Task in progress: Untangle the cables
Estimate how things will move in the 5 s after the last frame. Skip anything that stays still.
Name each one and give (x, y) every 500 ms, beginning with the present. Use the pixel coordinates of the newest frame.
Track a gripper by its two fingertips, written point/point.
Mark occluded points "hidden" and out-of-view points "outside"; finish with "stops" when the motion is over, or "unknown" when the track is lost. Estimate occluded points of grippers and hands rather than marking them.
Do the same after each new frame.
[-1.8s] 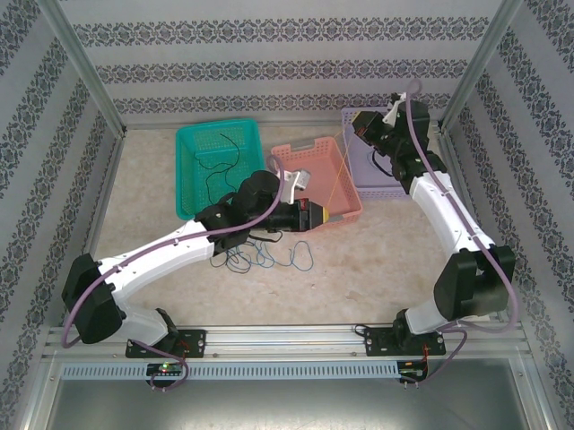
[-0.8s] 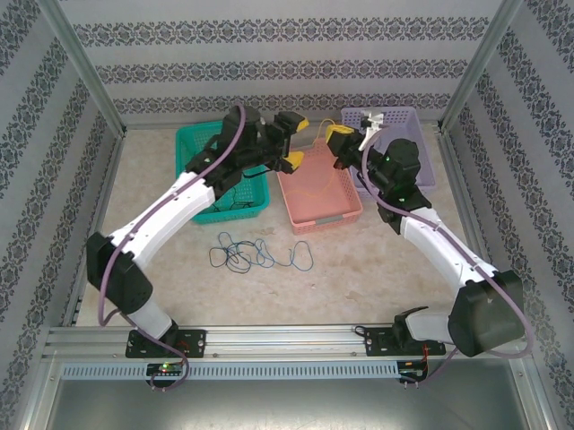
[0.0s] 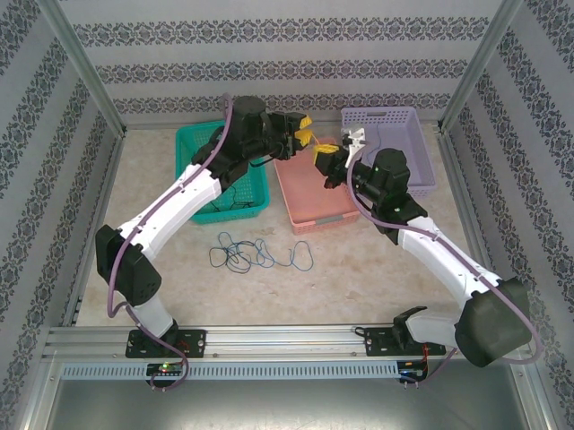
yellow cable: (318, 167) (319, 174) (320, 180) (316, 179) (313, 179) (314, 183) (319, 187) (316, 185) (311, 189) stops
robot's left gripper: (309, 130)/(308, 121) (301, 97)/(301, 96) (307, 164)/(317, 141) (306, 141)/(306, 140) (308, 133)/(309, 133) (295, 140)/(305, 142) (245, 119)/(275, 113) (227, 209)/(252, 197) (216, 261)/(235, 242) (213, 267)/(225, 252) (210, 265)/(222, 247)
robot's right gripper: (313, 149)/(314, 149) (308, 157)/(308, 157) (314, 156)/(315, 156) (307, 160)/(307, 160) (298, 159)/(298, 160) (296, 172)/(297, 173) (322, 144)/(322, 144) (312, 160)/(316, 161) (330, 157)/(342, 158) (289, 257)/(301, 250) (263, 263)/(274, 252)

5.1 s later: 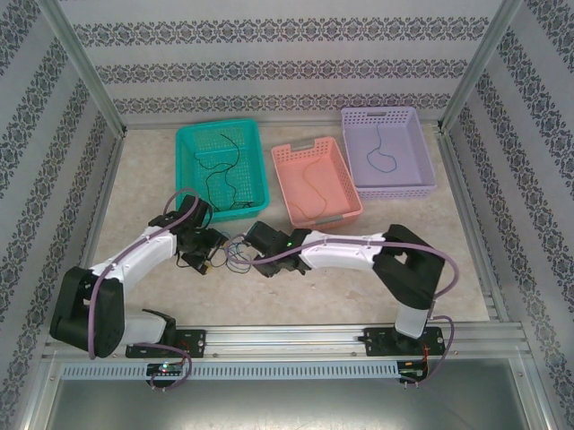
blue cable: (266, 254) (266, 254) (292, 242) (325, 204) (374, 168) (351, 176) (320, 186) (317, 187) (315, 190) (319, 213) (319, 237)
blue cable: (248, 254) (248, 254) (261, 255) (258, 248) (259, 271) stops
black cable: (234, 257) (235, 258) (242, 257) (238, 254) (240, 267) (236, 271) stops
robot's left gripper: (211, 265)/(224, 247) (224, 262)/(229, 256) (214, 264)/(215, 263) (210, 265)/(211, 265) (207, 267)/(207, 266) (206, 240)/(220, 224) (269, 188)/(279, 175) (288, 212)/(303, 199) (293, 207)/(293, 207) (278, 221)/(278, 221) (275, 241)/(275, 241)
robot's right gripper: (263, 263)/(272, 253) (273, 260)/(274, 260) (309, 225)/(309, 225) (348, 187)/(349, 186) (402, 145)/(403, 145) (367, 155)/(368, 155) (334, 166)/(334, 166) (325, 155)/(326, 155) (323, 157)/(323, 157) (332, 181)/(332, 181) (349, 236)/(349, 236)

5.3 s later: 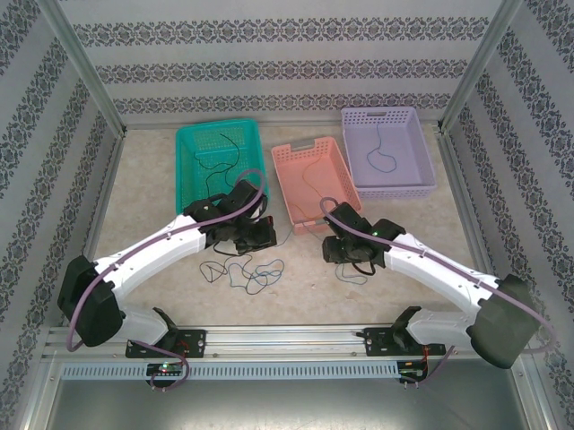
blue cable: (314, 250) (316, 250) (317, 250) (318, 247) (318, 246) (318, 245) (318, 245) (311, 224) (303, 198) (304, 169) (345, 128)
robot's left gripper: (274, 243)/(274, 243) (268, 245)/(268, 245) (267, 243)/(267, 243) (276, 229)/(276, 229) (278, 226)/(278, 226) (281, 226)/(281, 226) (282, 224)/(282, 223) (275, 210)/(275, 210) (265, 164)/(265, 164) (254, 171)/(254, 171) (245, 195)/(245, 195)
robot's right gripper: (329, 251)/(342, 250) (351, 234)/(366, 241) (364, 256)/(369, 262) (344, 270)/(349, 274) (333, 268)/(343, 271) (332, 273)/(341, 272) (337, 278)/(342, 276) (327, 278)/(327, 278) (276, 244)/(276, 244) (330, 135)/(331, 135) (398, 59)/(399, 59)

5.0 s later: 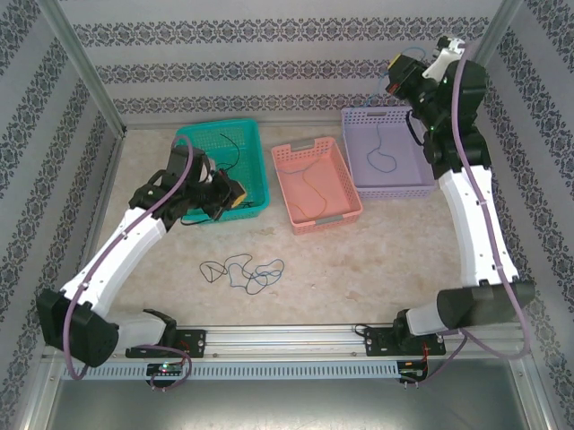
blue cable: (345, 128) (369, 137) (390, 144) (396, 147) (397, 150) (395, 149) (394, 144) stops
robot's left gripper: (245, 194)/(245, 194) (287, 199)/(287, 199) (357, 166)/(357, 166) (367, 170)/(367, 170) (363, 163)/(384, 157) (360, 137)/(381, 130) (299, 164)/(320, 155) (201, 240)/(217, 226) (197, 274)/(208, 258) (209, 274)/(212, 268) (210, 248)/(210, 247)
robot's right gripper: (398, 59)/(398, 59) (423, 53)/(423, 53) (427, 60)/(427, 61) (414, 88)/(414, 88) (403, 114)/(403, 114) (388, 122)/(398, 128) (400, 100)/(412, 106) (304, 227)/(316, 225) (279, 272)/(288, 268) stops

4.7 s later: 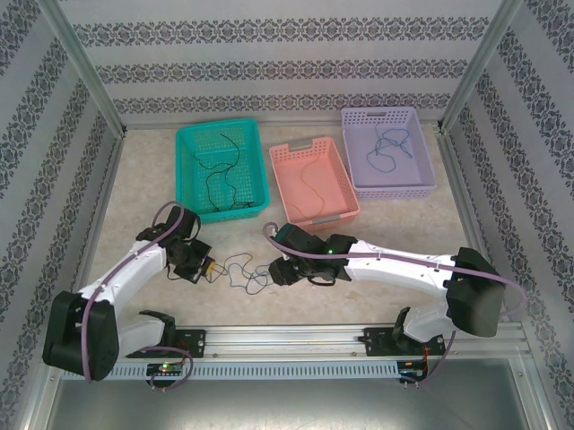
blue cable: (257, 274) (257, 274) (257, 274) (260, 276) (261, 276) (256, 273) (290, 254) (322, 255) (335, 254) (343, 251) (347, 248)
black cable: (238, 271) (237, 264) (236, 259) (237, 260) (237, 258) (233, 252) (237, 216) (243, 214) (244, 226) (244, 239) (227, 247)
robot's left gripper: (211, 268)/(212, 268) (208, 246)/(208, 246) (204, 234)/(204, 234) (200, 230)/(200, 230) (200, 228)/(200, 228) (201, 226)/(201, 226) (161, 165)/(161, 165) (119, 163)/(120, 163) (137, 210)/(137, 210) (112, 226)/(112, 226) (121, 244)/(121, 244)
robot's right gripper: (275, 273)/(285, 268) (273, 274)/(285, 269) (258, 273)/(274, 265) (269, 277)/(282, 269) (283, 281)/(294, 267) (272, 275)/(278, 263) (307, 258)/(308, 258) (344, 267)/(345, 267) (348, 266)/(348, 266) (361, 258)/(362, 258) (366, 257)/(367, 257)

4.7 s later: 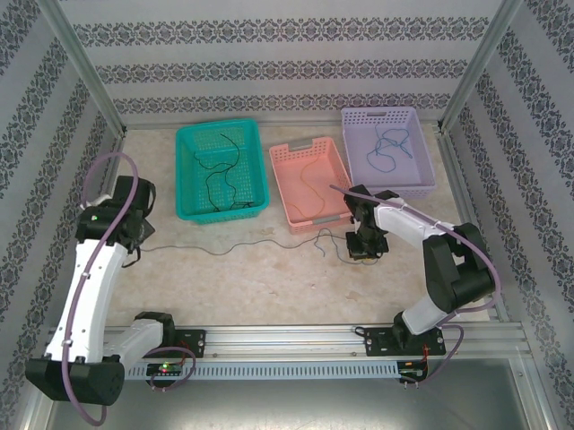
black cable: (244, 245) (216, 248) (189, 252) (188, 241) (222, 222) (247, 227) (257, 223) (257, 225) (232, 264) (229, 266) (228, 266)
robot's left gripper: (125, 239)/(125, 239) (131, 252)/(131, 252) (113, 238)/(113, 238) (178, 206)/(178, 205) (224, 173)/(224, 173) (255, 183)/(255, 183) (254, 174)/(254, 174) (234, 188)/(234, 188) (199, 239)/(199, 239) (195, 243)/(195, 243) (195, 244)/(195, 244)
robot's right gripper: (361, 259)/(362, 259) (365, 255)/(366, 255) (392, 246)/(392, 246) (357, 239)/(369, 240) (318, 202)/(333, 202) (283, 171)/(290, 179) (289, 191)/(298, 197) (299, 241)/(309, 240) (264, 245)/(273, 244) (263, 267)/(274, 265) (254, 266)/(265, 267)

